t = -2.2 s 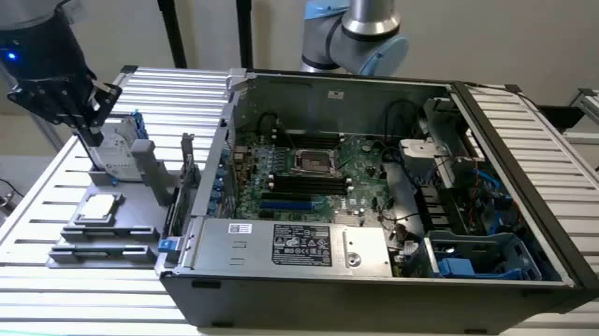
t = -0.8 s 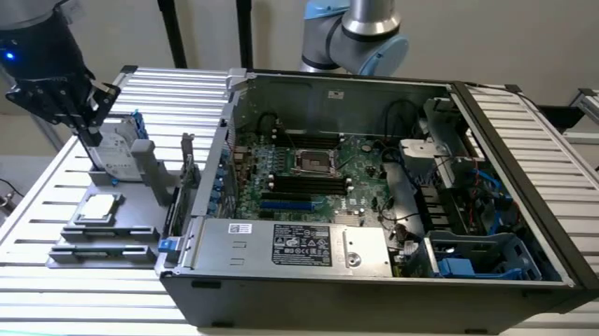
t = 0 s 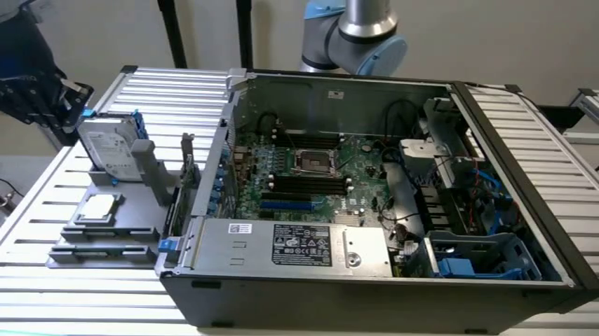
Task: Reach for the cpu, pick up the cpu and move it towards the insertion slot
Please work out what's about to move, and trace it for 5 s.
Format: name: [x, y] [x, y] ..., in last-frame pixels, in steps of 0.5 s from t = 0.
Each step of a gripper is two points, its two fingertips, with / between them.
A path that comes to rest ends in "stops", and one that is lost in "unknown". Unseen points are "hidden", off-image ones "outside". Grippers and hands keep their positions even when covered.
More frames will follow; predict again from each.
black two-finger gripper: [67, 145]/[72, 144] [62, 145]/[68, 144] [56, 144]/[69, 144] [48, 143]/[78, 143] [42, 144]/[85, 144] [39, 147]/[90, 147] [42, 151]/[93, 152] [45, 156]/[95, 157] [47, 162]/[97, 163] [49, 168]/[98, 169] [51, 174]/[99, 175]

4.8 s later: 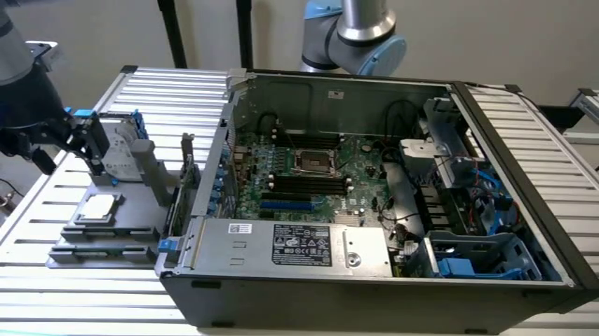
black two-finger gripper: [51, 172]/[98, 173] [53, 176]/[100, 178] [55, 181]/[101, 182] [58, 185]/[103, 186] [61, 188]/[105, 188] [64, 191]/[108, 191] [66, 194]/[110, 194] [69, 197]/[112, 197] [72, 199]/[115, 200] stops

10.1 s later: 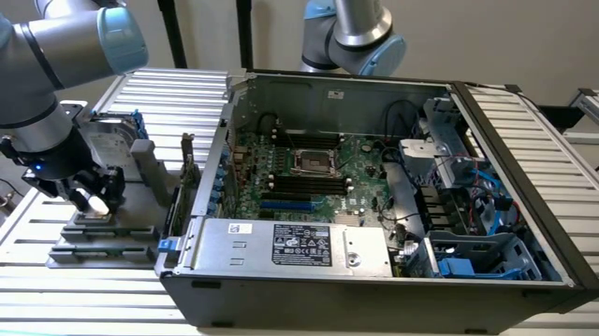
silver square CPU: [97, 207] [97, 207] [97, 207] [95, 203] [90, 196] [84, 187] [78, 178] [73, 168] [71, 159] [75, 148] [80, 137]
black two-finger gripper: [83, 209]/[112, 209] [83, 209]/[112, 209] [83, 209]/[112, 209] [82, 206]/[111, 206] [77, 199]/[106, 199] [71, 191]/[101, 191] [65, 183]/[96, 183] [61, 173]/[93, 173] [57, 163]/[91, 163] [59, 152]/[95, 153] [63, 140]/[101, 142]

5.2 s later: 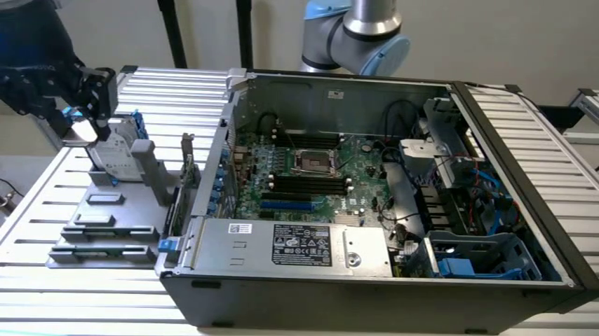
silver square CPU: [81, 133] [92, 121] [106, 115] [122, 112] [140, 110] [158, 109] [177, 108] [195, 107] [213, 106] [229, 102] [245, 99]
black two-finger gripper: [65, 135]/[103, 137] [74, 125]/[114, 126] [88, 118]/[129, 119] [104, 114]/[145, 115] [122, 112]/[162, 114] [140, 112]/[180, 113] [157, 111]/[199, 113] [176, 110]/[216, 112] [194, 109]/[234, 111] [210, 106]/[249, 108] [226, 102]/[264, 104]

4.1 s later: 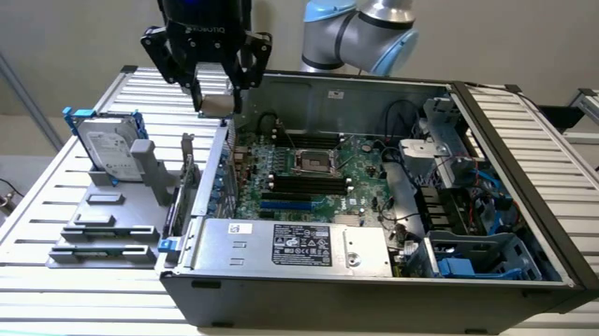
silver square CPU: [217, 105] [232, 102] [248, 98] [263, 94] [274, 92] [285, 89] [300, 89] [314, 90] [326, 92] stops
black two-finger gripper: [197, 109]/[238, 111] [213, 105]/[252, 107] [229, 102]/[267, 104] [245, 98]/[282, 100] [257, 95]/[292, 97] [269, 92]/[303, 95] [283, 92]/[317, 94] [298, 93]/[330, 95] [310, 96]/[342, 98] stops

